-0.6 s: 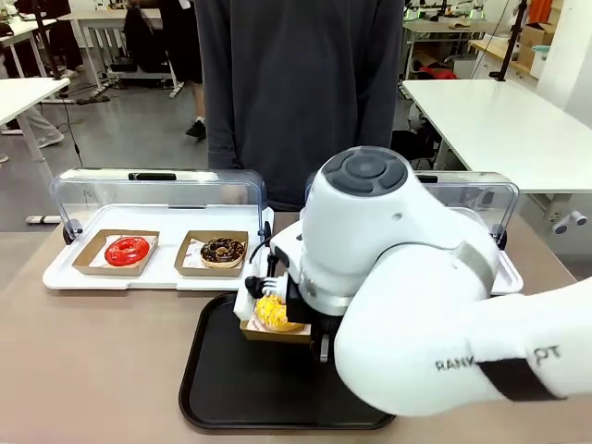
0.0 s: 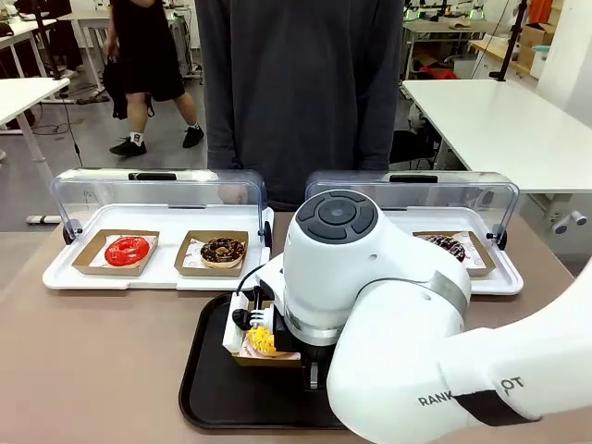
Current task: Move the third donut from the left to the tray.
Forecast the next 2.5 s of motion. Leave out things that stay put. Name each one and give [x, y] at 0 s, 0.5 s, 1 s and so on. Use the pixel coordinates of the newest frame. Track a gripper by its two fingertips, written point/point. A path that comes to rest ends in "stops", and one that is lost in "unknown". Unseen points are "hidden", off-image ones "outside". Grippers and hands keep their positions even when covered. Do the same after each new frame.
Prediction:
robot's right gripper: [307, 370]/[307, 371] [305, 377]/[305, 378] [306, 364]/[304, 398] [308, 343]/[305, 390] [319, 318]/[311, 368] [320, 315]/[313, 368]

